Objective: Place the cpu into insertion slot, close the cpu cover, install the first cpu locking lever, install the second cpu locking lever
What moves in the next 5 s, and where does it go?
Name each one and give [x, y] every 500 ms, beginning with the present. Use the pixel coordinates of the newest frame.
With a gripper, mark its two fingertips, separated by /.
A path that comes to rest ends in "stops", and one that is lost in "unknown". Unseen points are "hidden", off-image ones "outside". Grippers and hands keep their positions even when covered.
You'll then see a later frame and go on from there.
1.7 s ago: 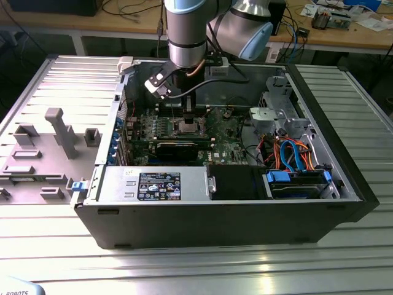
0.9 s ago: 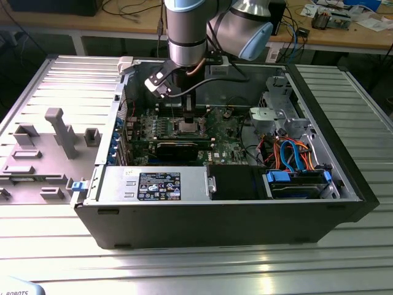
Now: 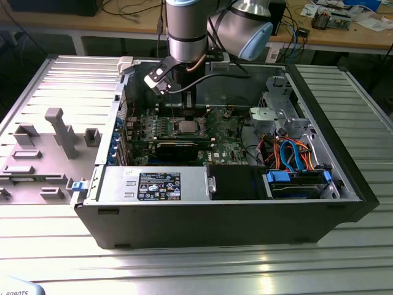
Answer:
gripper: [189, 119]/[189, 119] [189, 118]/[189, 118] [189, 116]/[189, 116] [189, 115]/[189, 115] [190, 113]/[190, 113] [190, 113]/[190, 113] [190, 113]/[190, 113] [191, 113]/[191, 113] [191, 113]/[191, 113] [191, 110]/[191, 110] [191, 107]/[191, 107]

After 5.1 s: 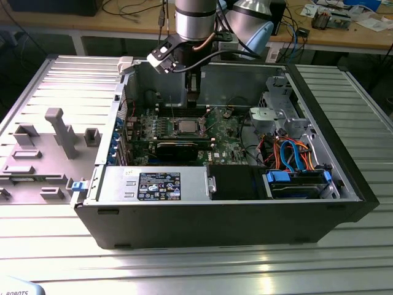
gripper: [191, 107]/[191, 106] [191, 107]/[191, 106] [191, 107]/[191, 106] [191, 107]/[191, 106] [191, 106]/[191, 106] [192, 102]/[192, 102] [192, 100]/[192, 100] stops

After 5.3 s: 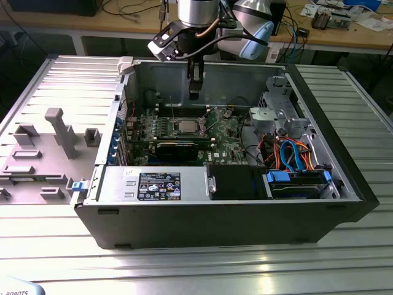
gripper: [193, 99]/[193, 99] [194, 99]/[194, 99] [196, 99]/[196, 99] [197, 99]/[197, 99] [197, 99]/[197, 99] [197, 99]/[197, 99] [198, 96]/[198, 96] [199, 96]/[199, 96] [199, 96]/[199, 96] [201, 96]/[201, 96] [205, 96]/[205, 96]

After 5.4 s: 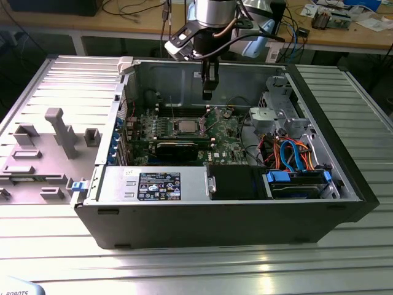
gripper: [206, 98]/[206, 98] [210, 101]/[210, 101] [218, 104]/[218, 104] [224, 107]/[224, 107] [225, 110]/[225, 110] [226, 113]/[225, 113] [225, 113]/[225, 113] [225, 115]/[225, 115] [223, 115]/[223, 115] stops

